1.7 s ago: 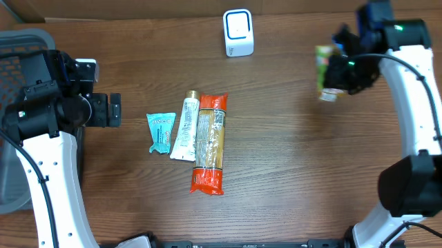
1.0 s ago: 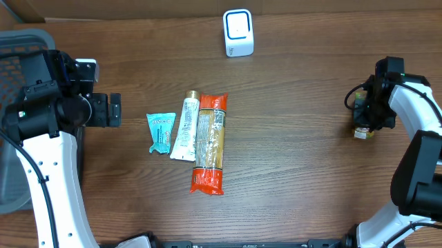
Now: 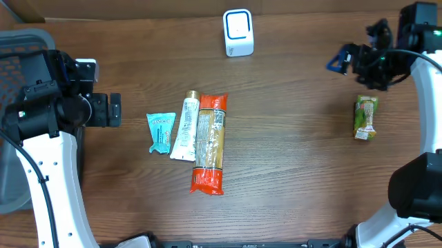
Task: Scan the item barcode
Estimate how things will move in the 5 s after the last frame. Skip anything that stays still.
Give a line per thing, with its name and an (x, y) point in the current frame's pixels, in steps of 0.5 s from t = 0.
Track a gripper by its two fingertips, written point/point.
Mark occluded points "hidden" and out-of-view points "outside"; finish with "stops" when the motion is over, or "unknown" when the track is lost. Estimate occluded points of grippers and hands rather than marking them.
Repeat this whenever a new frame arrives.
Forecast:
spaghetti pack with orange ends: (209, 143) (209, 143) (210, 143) (213, 143) (224, 141) (259, 132) (260, 128) (263, 112) (266, 96) (268, 83) (268, 83)
robot's right gripper: (322, 67)/(348, 78) (224, 106)/(253, 107) (209, 146)/(231, 146) (215, 149)/(218, 150) (236, 146)/(237, 146) (264, 127)/(281, 125) (222, 149)/(238, 146) (251, 167)/(268, 165) (275, 125)/(295, 129) (278, 87)/(298, 95) (244, 65)/(264, 73)

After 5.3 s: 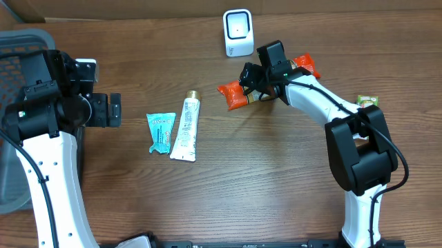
spaghetti pack with orange ends: (268, 83) (284, 98) (293, 106) (297, 108) (302, 111) (294, 107) (291, 113) (293, 121) (302, 130) (311, 133) (310, 132)
robot's right gripper: (242, 77)/(263, 84) (251, 102)/(277, 106) (294, 93)/(319, 103) (303, 104)/(326, 115) (298, 109)/(315, 118) (294, 101)/(300, 106) (290, 109)/(291, 109) (304, 116)/(304, 116) (296, 121)/(311, 123) (303, 117)/(332, 124) (301, 124)/(324, 133)

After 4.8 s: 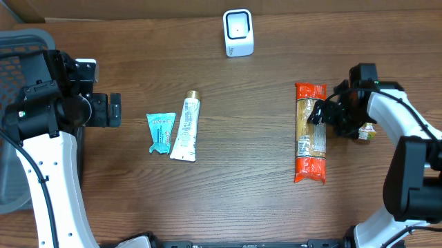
spaghetti pack with orange ends: (311, 133) (306, 131) (288, 129) (284, 130) (282, 128) (281, 130) (284, 112) (298, 88) (311, 63) (301, 71) (283, 108)
robot's right gripper: (306, 123)/(332, 132) (295, 118)/(314, 126) (286, 118)/(296, 124) (283, 133)/(303, 132) (280, 129)/(286, 128) (278, 129)/(281, 129) (282, 104)/(284, 104) (290, 87)/(293, 85) (307, 61)/(310, 61) (290, 72)/(294, 72) (288, 109)/(293, 109)

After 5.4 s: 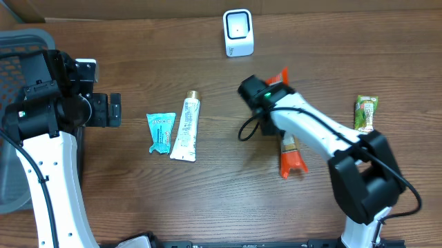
spaghetti pack with orange ends: (285, 125) (285, 130) (285, 130) (284, 130) (279, 132) (276, 132) (281, 100) (279, 40) (266, 3) (251, 2) (236, 0)
robot's right gripper: (278, 126)/(290, 122) (244, 137)/(275, 125) (288, 112)/(314, 111) (274, 114)/(293, 113) (269, 114)/(283, 114) (269, 119)/(271, 119) (286, 76)/(288, 76) (272, 9)/(274, 9) outside outside outside

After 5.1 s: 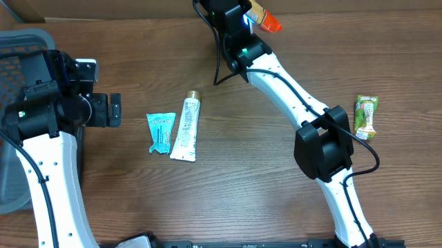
spaghetti pack with orange ends: (233, 0) (233, 0) (239, 21) (321, 76) (342, 111) (342, 118) stops
robot's right gripper: outside outside (234, 16)/(235, 15) (340, 65)/(341, 65) (341, 98)/(342, 98) (332, 67)/(351, 67) (227, 84)/(244, 81) (192, 119)/(215, 115) (184, 126)/(205, 123) (187, 130)/(202, 129) (190, 131)/(198, 131)

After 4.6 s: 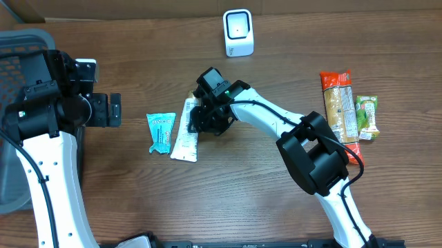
white tube with gold cap: (189, 127) (189, 127) (200, 125) (249, 123) (249, 122) (248, 121) (249, 112) (251, 95) (252, 79) (274, 54) hidden
robot's right gripper: (190, 132)/(201, 131) (191, 131)/(196, 130) (205, 128)/(205, 128) (245, 127)/(256, 123) (256, 124)/(277, 123) (250, 135)/(251, 135) (256, 123)/(256, 123) (251, 113)/(251, 113) (253, 101)/(253, 101) (271, 69)/(271, 69) (272, 16)/(272, 16)

